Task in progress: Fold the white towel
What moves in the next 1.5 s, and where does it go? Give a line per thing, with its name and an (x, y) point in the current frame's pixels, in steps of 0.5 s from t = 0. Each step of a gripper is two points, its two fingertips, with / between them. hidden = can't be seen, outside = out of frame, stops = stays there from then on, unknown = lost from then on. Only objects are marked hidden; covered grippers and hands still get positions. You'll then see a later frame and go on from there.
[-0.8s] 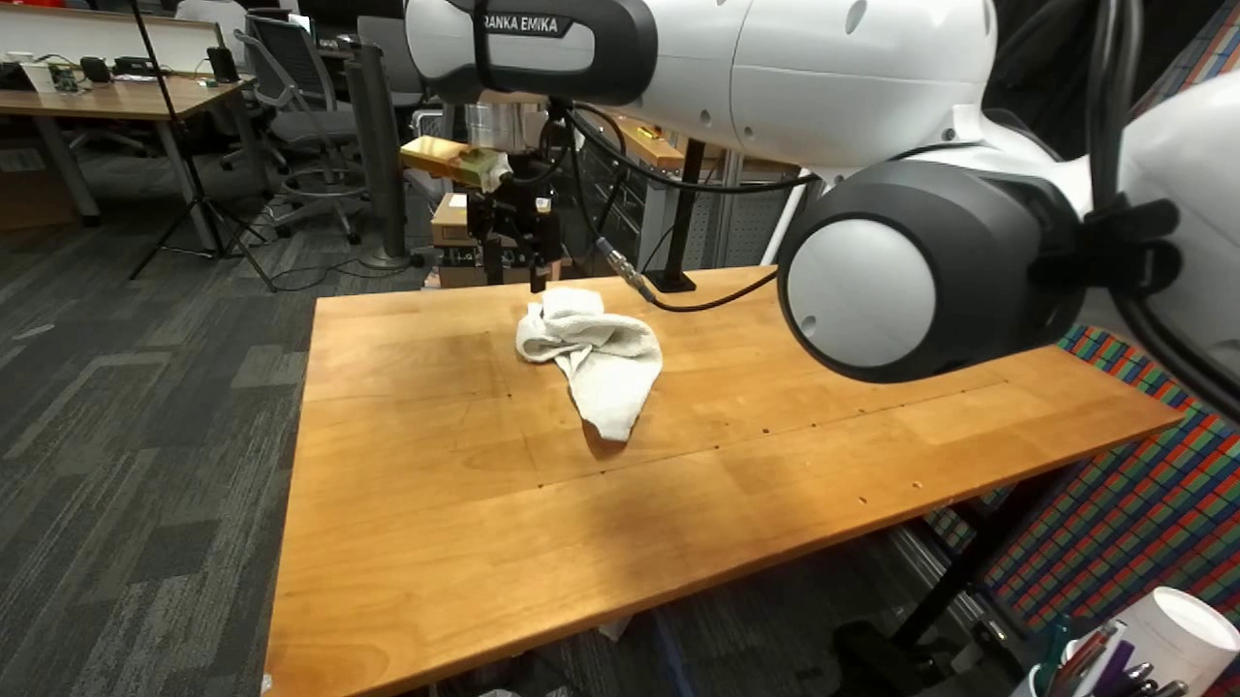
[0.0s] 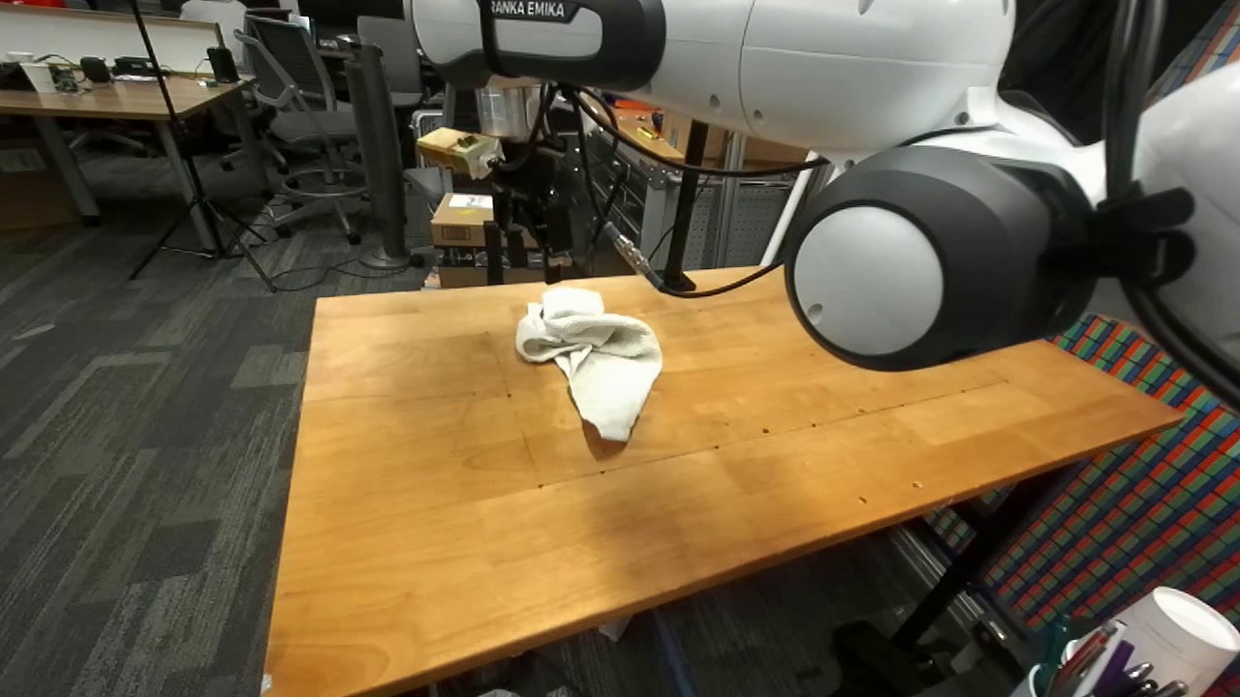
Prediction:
gripper: (556, 282)/(523, 264) (553, 284)/(520, 266) (525, 285)/(499, 263) (504, 294)/(484, 268)

